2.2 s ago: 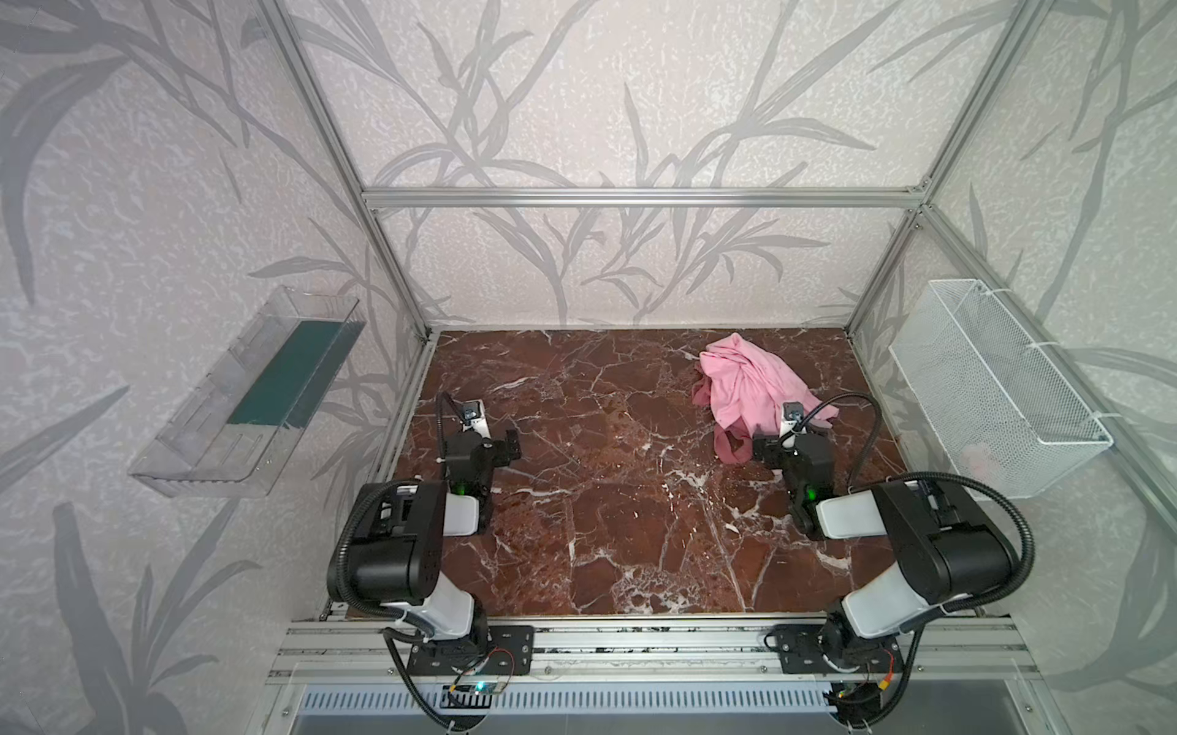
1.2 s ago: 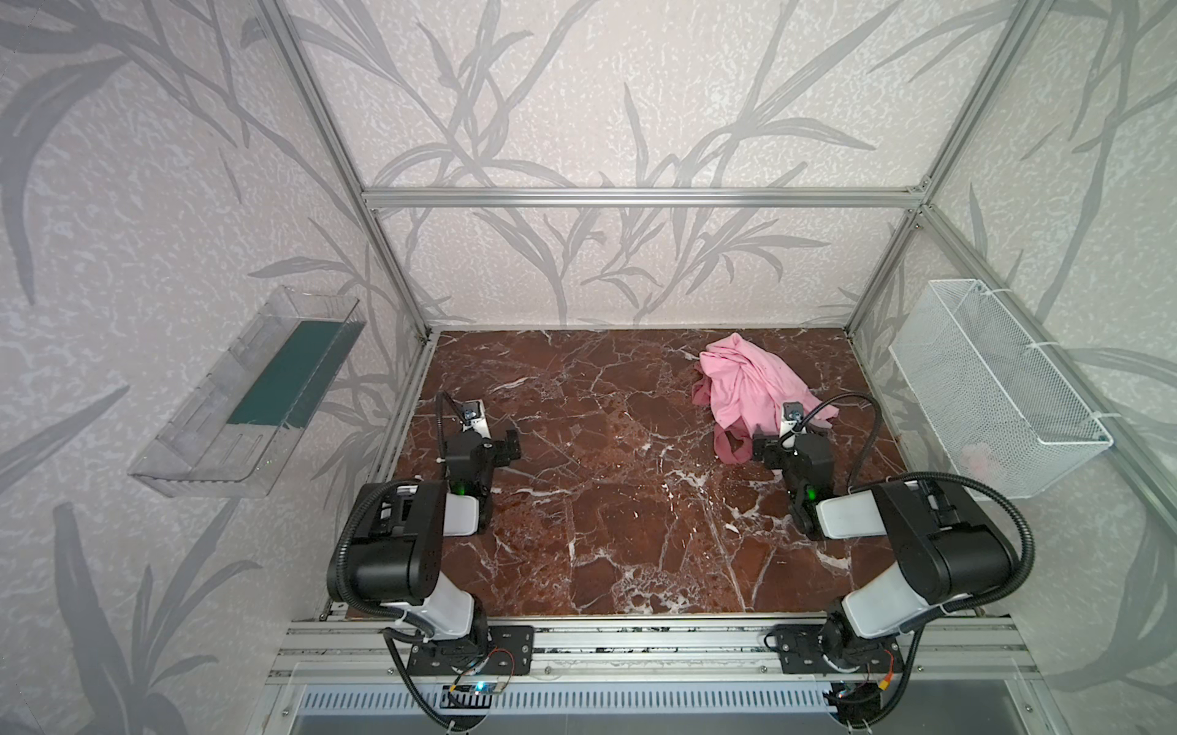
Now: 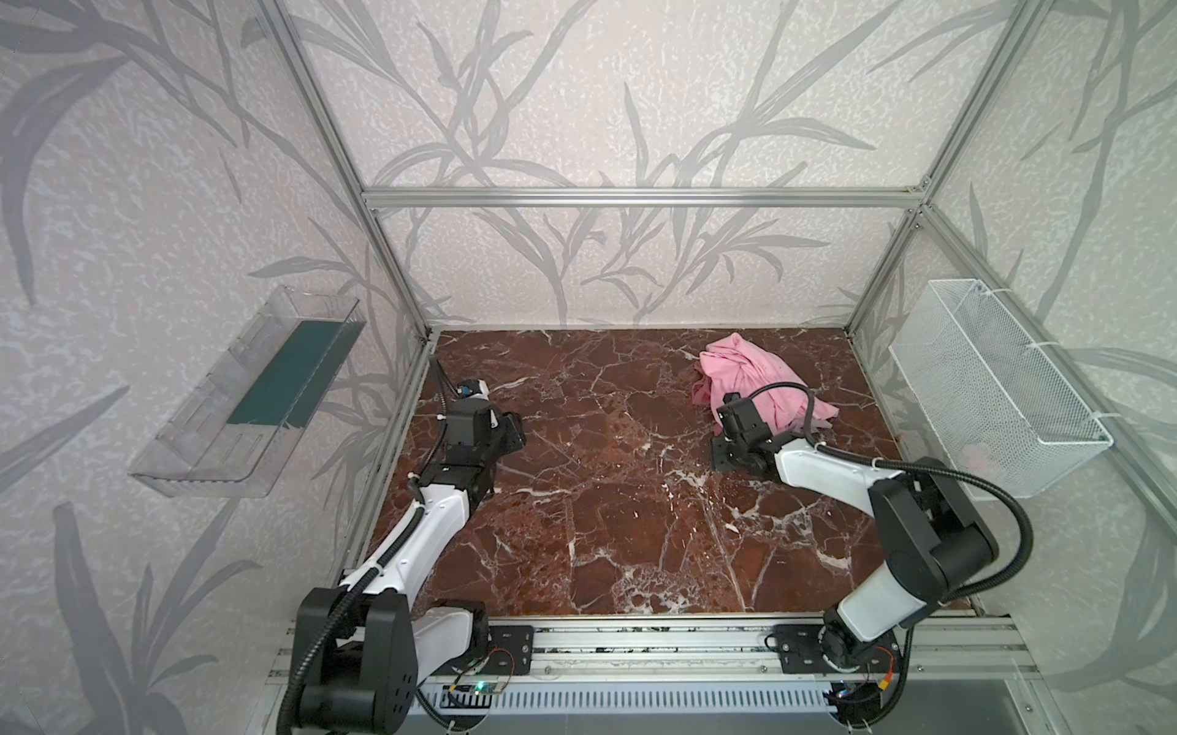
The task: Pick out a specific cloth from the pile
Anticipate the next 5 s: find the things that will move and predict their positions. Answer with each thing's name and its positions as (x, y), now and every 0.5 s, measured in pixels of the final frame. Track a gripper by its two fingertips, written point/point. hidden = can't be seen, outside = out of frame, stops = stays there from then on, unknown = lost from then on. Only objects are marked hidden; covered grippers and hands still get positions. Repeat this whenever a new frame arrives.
dark pink cloth: (730, 413) (730, 413) (733, 400) (730, 388) (701, 373) (651, 376) (604, 409) (561, 440) (547, 463) stops
robot's left gripper: (500, 424)/(520, 416) (506, 419)/(525, 412) (507, 417)/(525, 411) (510, 404)/(528, 398) (504, 394)/(521, 387) (484, 391)/(503, 384) (473, 402)/(494, 394) (457, 426)/(480, 417) (451, 436)/(477, 427) (472, 425)/(498, 417) (541, 444)/(562, 443)
robot's right gripper: (712, 450)/(739, 447) (717, 446)/(728, 445) (733, 401)/(733, 401) (776, 296)/(776, 296) (726, 249)/(726, 249) (670, 256)/(670, 256) (601, 298)/(602, 298) (501, 380)/(501, 380) (469, 434)/(480, 426) (513, 446)/(534, 430) (602, 439)/(623, 427)

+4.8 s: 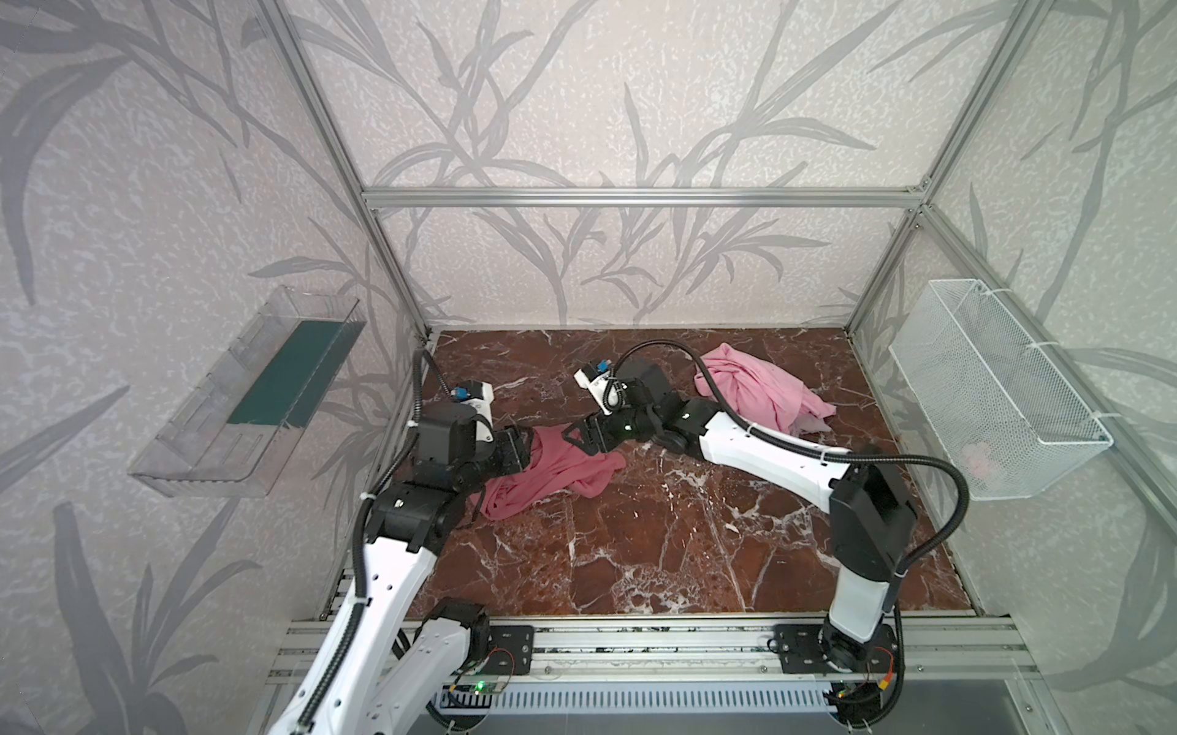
dark pink cloth: (548, 467) (548, 467) (548, 467) (548, 467) (548, 467) (553, 467) (578, 463) (601, 450) (592, 456) stops
robot's left gripper: (510, 436)/(532, 431) (585, 454)/(605, 455) (618, 459)/(633, 462) (616, 456)/(631, 459) (616, 461)/(628, 464) (623, 459)/(623, 459) (628, 391)/(628, 391) (571, 413)/(571, 413) (544, 464)/(544, 464) (545, 486)/(545, 486) (536, 479)/(550, 476)
robot's right gripper: (560, 436)/(581, 421) (649, 446)/(672, 437) (697, 447)/(722, 441) (696, 451)/(721, 445) (695, 451)/(720, 445) (697, 448)/(722, 443) (698, 449)/(723, 443) (696, 446)/(721, 440) (687, 442)/(711, 436) stops

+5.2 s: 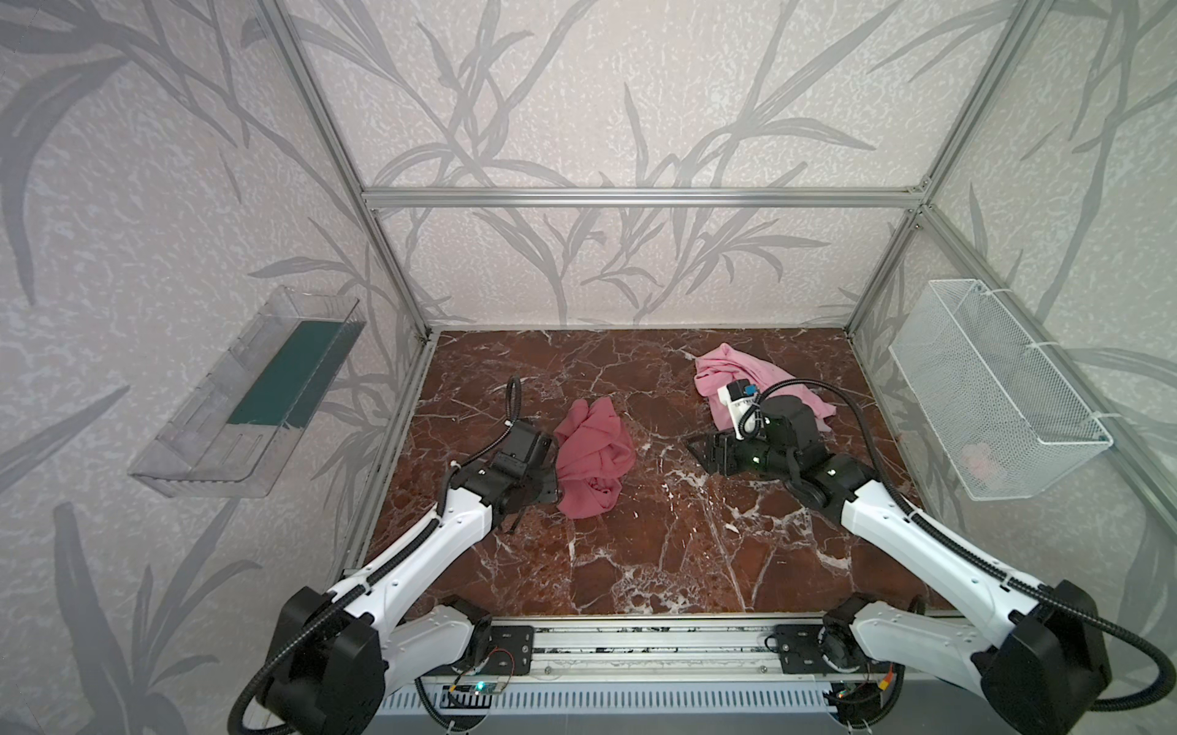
robot's left gripper: (536, 484)/(551, 481) (556, 509)/(572, 508) (569, 505)/(570, 504) (557, 504)/(557, 504) (571, 451)/(571, 451) (616, 406)/(616, 406) (616, 414)/(616, 414) (590, 414)/(591, 414) (567, 417)/(575, 414) (589, 418)/(598, 418) (605, 439)/(612, 439)

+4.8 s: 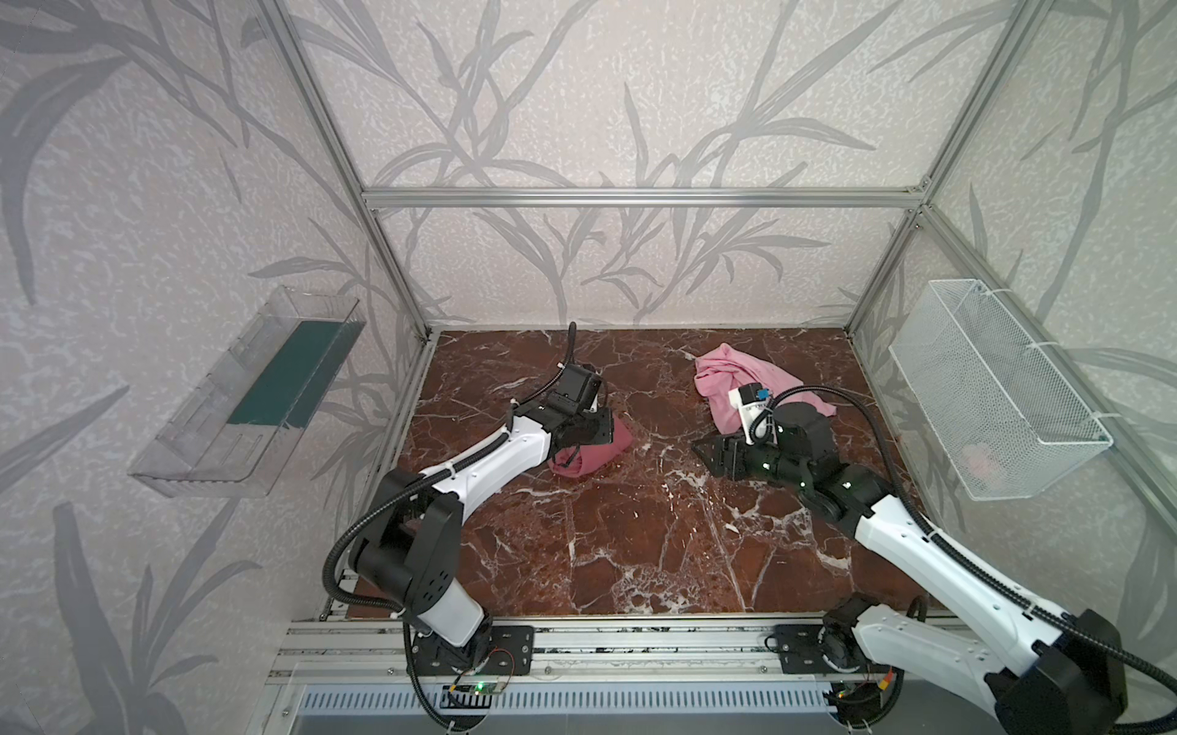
dark pink cloth: (587, 443) (583, 443) (534, 425) (519, 421) stops
robot's left gripper: (602, 427)/(610, 426) (593, 437)/(599, 436) (539, 413)/(544, 411) (535, 404)/(540, 401) (540, 394)/(550, 392) (496, 418)/(526, 413) (462, 437)/(497, 429) (463, 428)/(497, 422) stops
robot's right gripper: (692, 444)/(715, 440) (690, 446)/(714, 442) (685, 436)/(708, 433) (689, 436)/(713, 431) (724, 416)/(751, 412) (746, 420)/(776, 418) (770, 434)/(804, 433) (781, 438)/(816, 439) (766, 431)/(800, 429) (752, 428)/(795, 422) (751, 428)/(794, 422)

